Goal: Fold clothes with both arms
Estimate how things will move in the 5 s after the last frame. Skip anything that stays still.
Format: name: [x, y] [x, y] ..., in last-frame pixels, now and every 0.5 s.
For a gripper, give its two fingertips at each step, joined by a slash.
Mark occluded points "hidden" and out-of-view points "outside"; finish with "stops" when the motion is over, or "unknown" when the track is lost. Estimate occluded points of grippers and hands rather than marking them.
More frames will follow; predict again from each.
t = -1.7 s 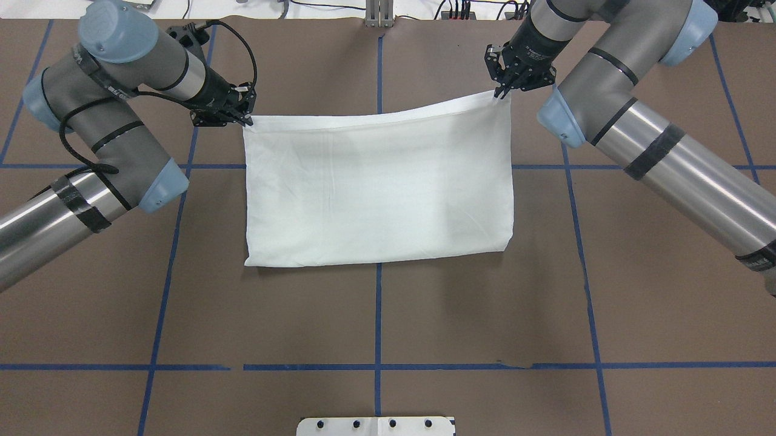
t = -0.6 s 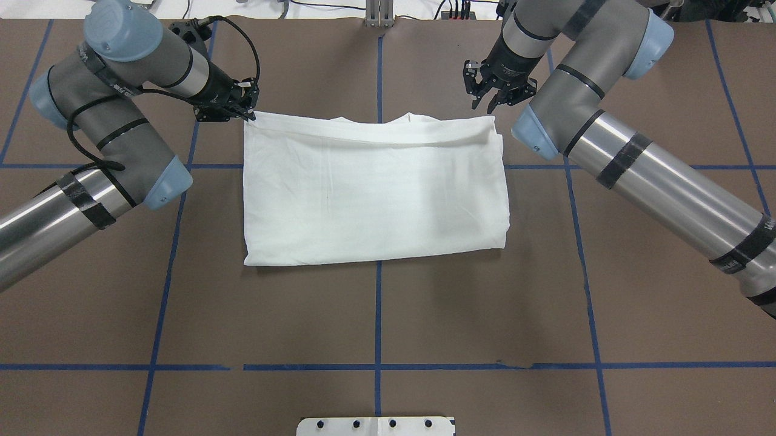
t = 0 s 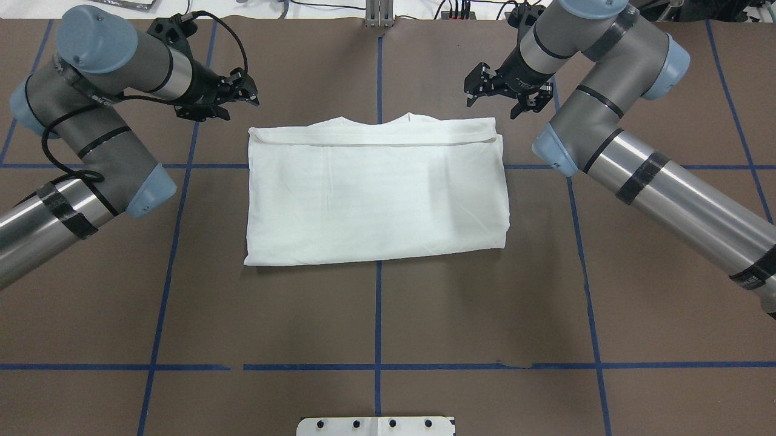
white shirt: [377, 190] [377, 190] [377, 190] [377, 190] [377, 190] [377, 190] [383, 193] [407, 205] [452, 236] [475, 288] [485, 310]
robot's left gripper: [231, 116]/[255, 104] [189, 115]/[227, 101] [159, 125]/[199, 112] [157, 124]/[197, 111] [157, 125]/[197, 111] [158, 127]/[199, 113] [159, 128]/[199, 114] [156, 121]/[196, 108] [157, 117]/[198, 104] [165, 117]/[206, 104] [189, 144]/[229, 133]
robot's right gripper: [470, 105]/[509, 115] [481, 116]/[521, 127] [489, 196]/[532, 204] [473, 230]/[510, 235] [479, 221]/[506, 225] [487, 218]/[504, 221] [496, 222]/[501, 223] [536, 242]/[536, 242] [583, 302]/[583, 302] [579, 430]/[580, 430] outside

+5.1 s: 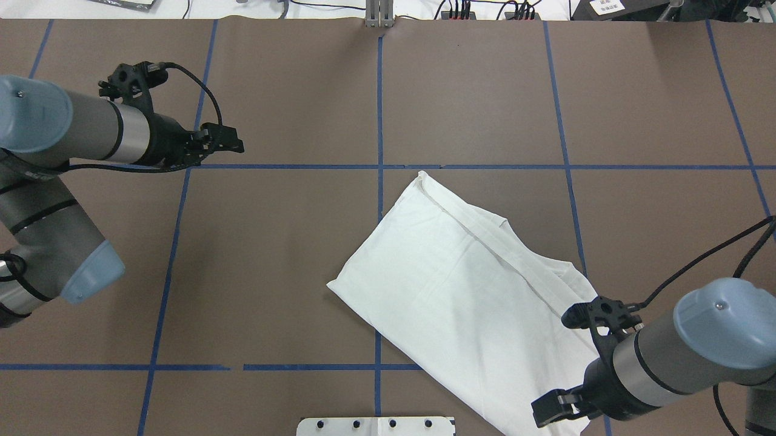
white shirt: [485, 310] [485, 310] [485, 310] [485, 310] [485, 310] [485, 310] [486, 310] [458, 296] [421, 260] [399, 223] [391, 205]
robot's left gripper: [202, 160]/[242, 148] [283, 235]/[322, 218] [322, 279]/[362, 261] [326, 281]/[361, 266] [323, 284]/[354, 270] [328, 286]/[355, 274] [343, 283]/[344, 282] [321, 245]/[322, 244] [310, 170]/[312, 169] [311, 112]/[313, 112] [328, 86]/[330, 86]
robot's right gripper: [541, 423]/[582, 416] [522, 319]/[572, 320] [524, 273]/[573, 279] [526, 267]/[575, 273] [527, 265]/[576, 271] [529, 262]/[578, 269] [530, 261]/[580, 268] [531, 257]/[580, 264] stops

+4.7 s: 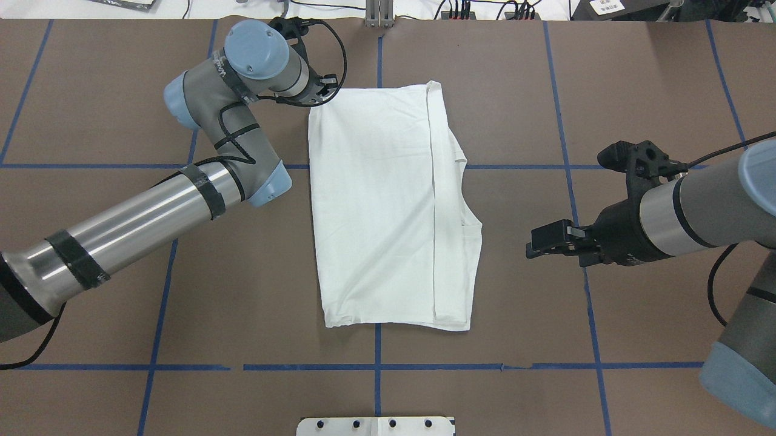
robot's left gripper: [319, 98]/[320, 98] [329, 83]/[332, 83] [304, 82]/[332, 77] [254, 101]/[293, 95] [223, 120]/[271, 114] [221, 144]/[272, 140] [223, 150]/[275, 146] [223, 151]/[275, 147] [224, 152]/[275, 148] [230, 159]/[281, 156] [232, 160]/[282, 158]
robot's right gripper: [528, 252]/[577, 260] [527, 252]/[576, 260] [508, 242]/[556, 248] [452, 232]/[503, 233] [418, 243]/[467, 238] [405, 267]/[452, 257] [406, 283]/[445, 272] [409, 300]/[439, 289] [412, 313]/[435, 303] [420, 312]/[439, 304] [422, 312]/[440, 305]

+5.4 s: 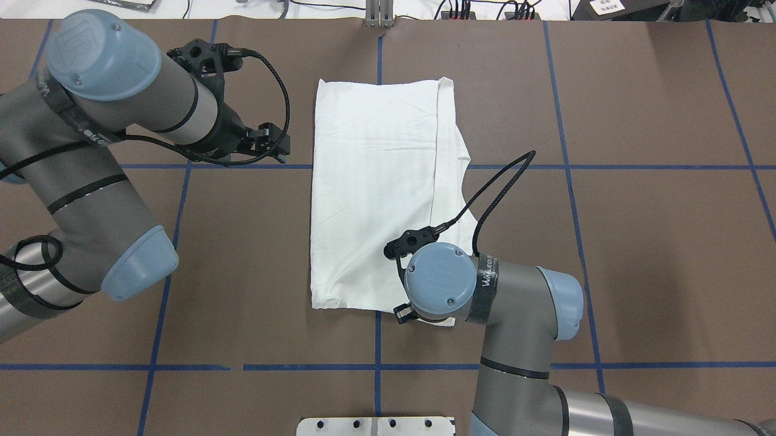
white shirt: [387, 200] [387, 200] [396, 202] [403, 204] stops
robot's left gripper: [232, 161]/[282, 158] [233, 162]/[284, 160] [238, 165]/[289, 163] [242, 167]/[292, 165] [246, 174]/[296, 172] [274, 235]/[322, 224] [308, 304]/[351, 286] [324, 310]/[359, 293] [321, 310]/[356, 294] [323, 311]/[357, 295] [335, 307]/[350, 300]
robot's right gripper: [426, 309]/[436, 305] [444, 299]/[445, 298] [483, 299]/[484, 299] [512, 306]/[515, 305] [486, 297]/[528, 285] [458, 266]/[507, 258] [455, 250]/[505, 245] [457, 244]/[507, 241] [458, 241]/[508, 238] [460, 237]/[510, 235] [463, 234]/[513, 232]

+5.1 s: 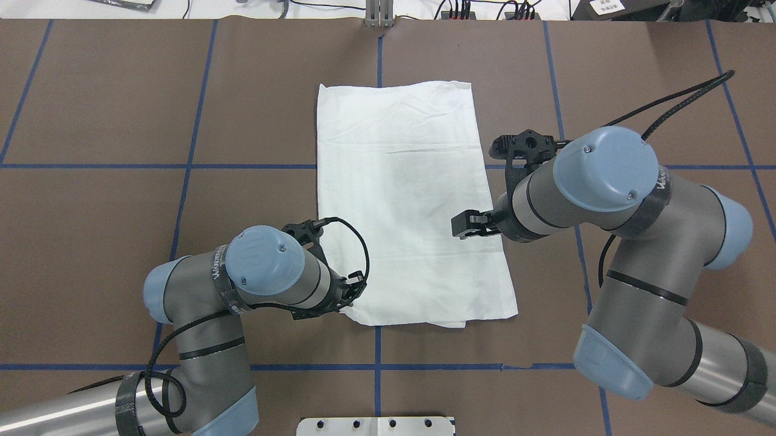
robot's right gripper: [463, 234]/[513, 232] [462, 237]/[512, 236] [442, 279]/[490, 291] [438, 286]/[480, 308] [438, 294]/[480, 317] [439, 307]/[481, 330] [439, 310]/[481, 332] [444, 314]/[474, 330] [444, 315]/[473, 331] [453, 323]/[456, 325] [446, 318]/[449, 320]

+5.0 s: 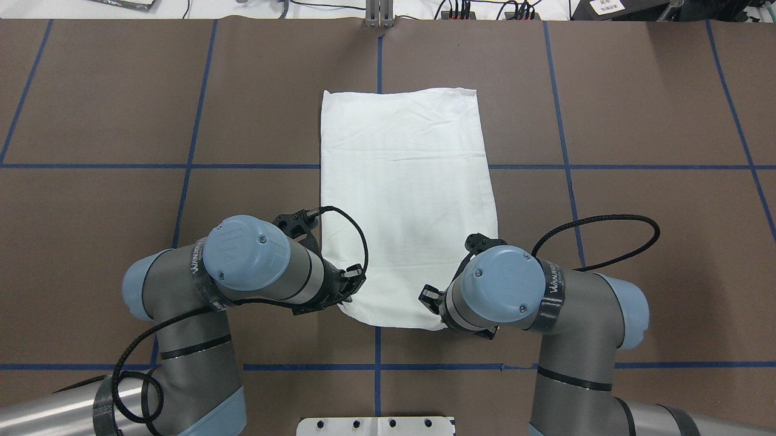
white shirt: [407, 211] [401, 234] [395, 238] [390, 239] [384, 240] [381, 234] [378, 228] [376, 222] [375, 217] stops
robot's left gripper: [345, 299]/[348, 298] [338, 321]/[340, 320] [327, 384]/[329, 383] [315, 345]/[318, 344] [303, 271]/[305, 269] [306, 210]/[308, 208] [301, 182]/[303, 181] [299, 177]/[301, 176] [262, 160]/[287, 138] [240, 155]/[276, 125] [231, 153]/[268, 124]
robot's right gripper: [446, 318]/[449, 320] [446, 325]/[449, 327] [449, 371]/[452, 373] [422, 316]/[426, 317] [416, 234]/[419, 235] [401, 186]/[404, 187] [394, 172]/[397, 173] [388, 163]/[393, 165] [376, 140]/[415, 159] [366, 159]/[412, 172] [381, 187]/[424, 176]

